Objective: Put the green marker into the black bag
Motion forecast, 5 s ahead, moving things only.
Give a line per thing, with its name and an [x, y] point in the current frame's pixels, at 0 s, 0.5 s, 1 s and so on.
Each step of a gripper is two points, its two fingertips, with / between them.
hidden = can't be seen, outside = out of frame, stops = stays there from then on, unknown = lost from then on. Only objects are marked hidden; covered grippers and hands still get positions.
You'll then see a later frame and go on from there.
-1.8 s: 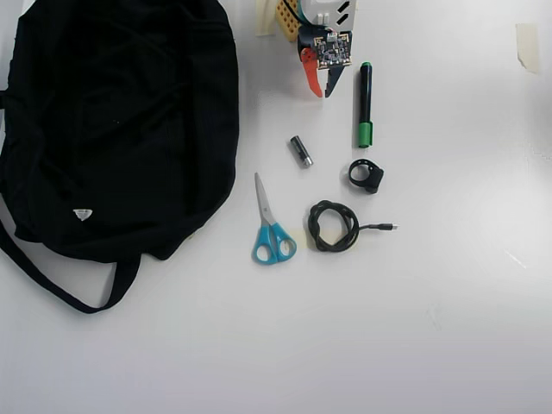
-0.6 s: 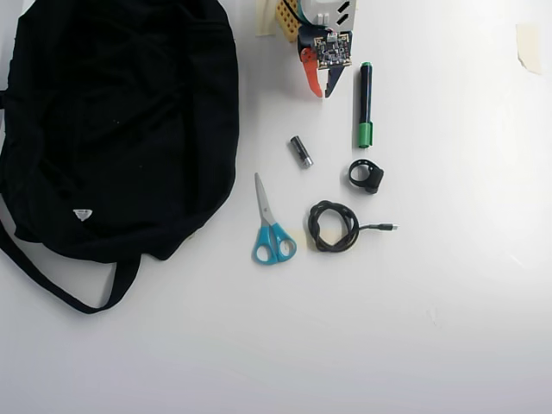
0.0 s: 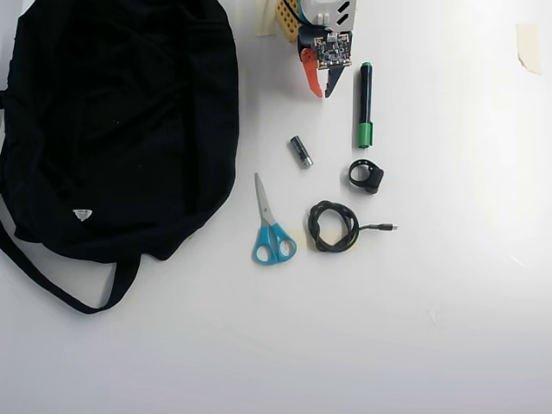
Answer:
gripper: [330, 100]/[330, 100] [330, 100]/[330, 100] [334, 113]/[333, 113] [355, 143]/[355, 143] [339, 195]/[339, 195] [338, 216]/[338, 216] [338, 216]/[338, 216] [354, 200]/[354, 201] [344, 130]/[344, 130] [342, 119]/[342, 119] [342, 121]/[342, 121]

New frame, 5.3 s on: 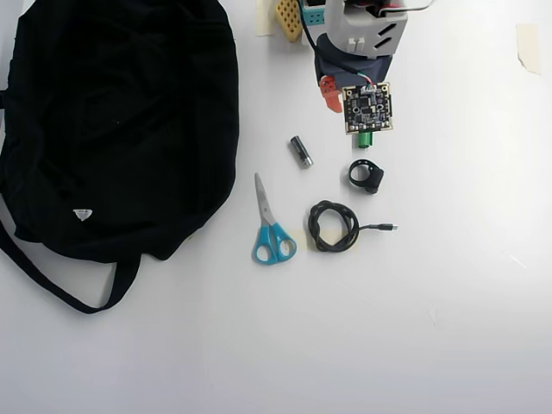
gripper: [348, 121]/[348, 121] [361, 113]/[361, 113] [382, 100]/[382, 100] [387, 92]/[385, 93] [388, 98]/[380, 105] [398, 103]/[388, 112] [396, 106]/[383, 118] [395, 104]/[377, 121] [397, 108]/[379, 125] [394, 109]/[377, 125] [388, 108]/[371, 124]

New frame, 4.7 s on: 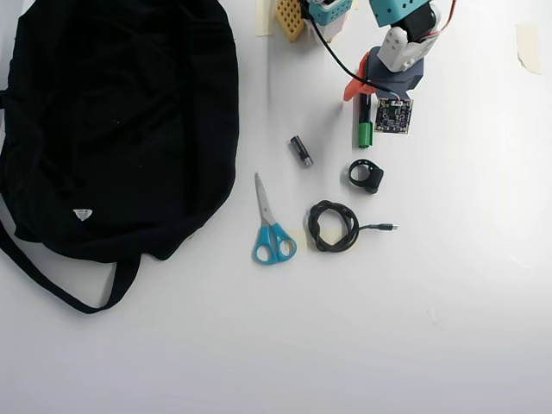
green marker: [366, 105] [366, 105] [366, 105] [367, 105] [370, 105] [372, 105] [371, 97] [373, 89] [345, 102] [298, 105] [231, 88]
gripper: [391, 109]/[374, 124] [386, 109]/[369, 125] [386, 110]/[369, 125] [385, 111]/[375, 119] [385, 110]/[381, 114] [385, 110]/[381, 114] [386, 103]/[381, 107] [386, 97]/[382, 101] [360, 113]/[355, 117] [314, 123]/[308, 126] [251, 116]/[245, 116]

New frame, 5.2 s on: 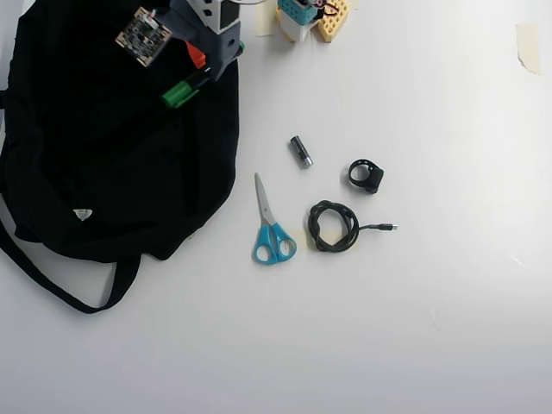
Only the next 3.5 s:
green marker: [203, 77] [104, 69] [129, 86] [134, 90] stops
gripper: [226, 104]/[220, 103] [138, 117]/[132, 114] [182, 134]/[162, 130] [337, 94]/[337, 94] [342, 103]/[341, 103] [330, 101]/[330, 101] stops

